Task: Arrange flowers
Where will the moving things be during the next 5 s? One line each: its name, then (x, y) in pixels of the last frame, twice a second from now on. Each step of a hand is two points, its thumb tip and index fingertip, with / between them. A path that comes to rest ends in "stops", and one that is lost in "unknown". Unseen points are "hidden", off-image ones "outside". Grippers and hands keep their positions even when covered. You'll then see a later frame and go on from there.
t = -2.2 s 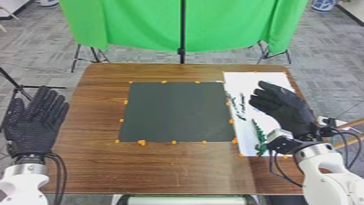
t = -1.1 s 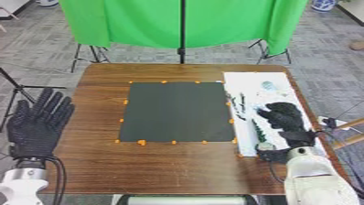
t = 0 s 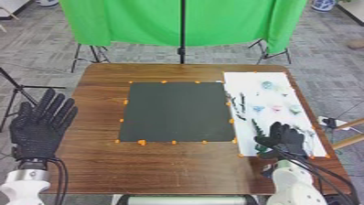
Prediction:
leafy green sprig: (259, 137) (257, 137) (255, 136) (254, 135) (227, 113) (181, 112) (156, 120) (148, 127) stops
left robot hand: (26, 104)/(51, 90) (29, 105)/(55, 91) (29, 106)/(55, 93) (28, 108)/(54, 94) (30, 107)/(56, 94) (36, 103)/(61, 91) (47, 100)/(70, 90) (56, 100)/(79, 91) (50, 103)/(71, 93) (39, 109)/(58, 96) (45, 108)/(65, 96)
right robot hand: (255, 139)/(275, 124) (252, 140)/(266, 124) (254, 137)/(264, 122) (253, 135)/(262, 122) (226, 126)/(227, 111) (182, 118)/(182, 106) (155, 122)/(158, 108) (145, 125)/(153, 109) (150, 125)/(157, 106) (159, 130)/(161, 110) (153, 143)/(154, 125)

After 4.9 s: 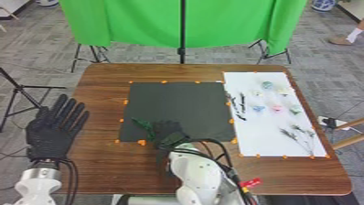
three-branched thin sprig: (300, 138) (300, 138) (300, 138) (300, 138) (300, 138) (300, 138) (301, 138) (300, 132) (254, 108) (199, 108) (170, 120)
left robot hand: (44, 108)/(64, 96) (51, 108)/(70, 96) (55, 107)/(74, 96) (51, 108)/(70, 97) (41, 110)/(60, 98) (33, 110)/(53, 98) (32, 113)/(52, 101) (32, 115)/(52, 103) (37, 115)/(57, 104) (46, 110)/(65, 100) (50, 106)/(69, 96)
right robot hand: (156, 142)/(156, 124) (147, 143)/(148, 125) (144, 143)/(145, 123) (156, 127)/(160, 108) (220, 112)/(232, 95) (308, 131)/(329, 113) (299, 143)/(318, 126) (297, 141)/(310, 128) (260, 121)/(262, 111) (207, 115)/(208, 105) (175, 120)/(182, 108)

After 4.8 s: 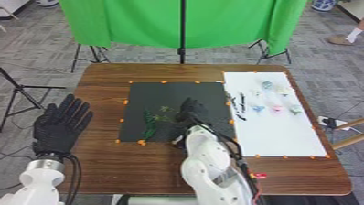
three-branched thin sprig: (171, 117) (169, 125) (169, 126) stops
left robot hand: (52, 105)/(71, 96) (47, 107)/(66, 97) (35, 112)/(55, 101) (38, 112)/(57, 101) (41, 111)/(60, 101) (45, 111)/(63, 101) (44, 112)/(63, 102) (41, 115)/(60, 104) (40, 116)/(59, 105) stops
right robot hand: (176, 118)/(182, 108) (172, 122)/(183, 109) (176, 124)/(190, 106) (176, 132)/(186, 112) (172, 140)/(182, 117) (165, 144)/(176, 120) (166, 141)/(180, 117) (194, 123)/(197, 107) (222, 103)/(232, 88) (233, 103)/(246, 88) (232, 104)/(242, 89)

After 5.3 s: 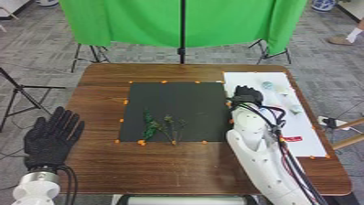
dark forked sprig: (237, 106) (235, 104) (224, 108) (208, 121) (201, 126) (198, 127) (198, 127) (198, 127) (198, 127) (198, 127) hidden
light blue flower: hidden hidden (260, 108) (260, 108) (260, 108) (260, 108) (260, 108) (261, 108) (261, 109) (245, 100) (181, 93)
right robot hand: (230, 103)/(237, 89) (228, 104)/(235, 88) (219, 110)/(226, 93) (205, 119)/(212, 103) (199, 122)/(208, 106) (204, 117)/(215, 102) (229, 107)/(237, 95) (261, 110)/(264, 101) (257, 116)/(262, 106) (241, 113)/(244, 100) (181, 100)/(179, 85)

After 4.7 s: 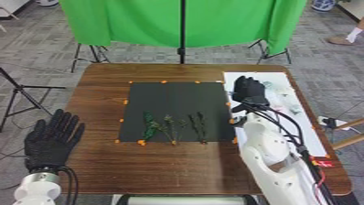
light blue flower: (235, 95) (154, 98) (133, 114) (132, 119) (135, 120) (139, 123) stops
left robot hand: (41, 121)/(60, 111) (44, 117)/(62, 106) (49, 110)/(67, 100) (49, 109)/(67, 99) (49, 108)/(67, 99) (48, 109)/(65, 99) (45, 112)/(63, 102) (42, 113)/(60, 104) (43, 117)/(59, 106) stops
right robot hand: (233, 110)/(234, 95) (154, 101)/(150, 86) (132, 112)/(127, 100) (132, 117)/(126, 105) (135, 117)/(130, 104) (136, 116)/(132, 103) (163, 96)/(164, 82) (239, 93)/(241, 79) (274, 107)/(276, 94) (277, 115)/(280, 104) (249, 103)/(249, 90)

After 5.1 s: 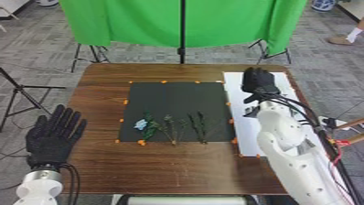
pink flower: hidden hidden (142, 101) (143, 104) (148, 107) stops
left robot hand: (42, 117)/(60, 106) (48, 110)/(66, 100) (53, 105)/(70, 96) (55, 104)/(72, 95) (55, 106)/(73, 97) (55, 106)/(75, 97) (49, 109)/(70, 100) (44, 113)/(65, 103) (41, 116)/(62, 105) (41, 118)/(62, 108) (42, 120)/(62, 109)
right robot hand: (245, 101)/(244, 88) (173, 91)/(169, 76) (143, 95)/(138, 80) (143, 104)/(138, 88) (148, 106)/(143, 91) (146, 107)/(143, 92) (182, 94)/(182, 80) (217, 81)/(220, 67) (260, 89)/(265, 75) (287, 110)/(293, 98) (293, 113)/(301, 102)

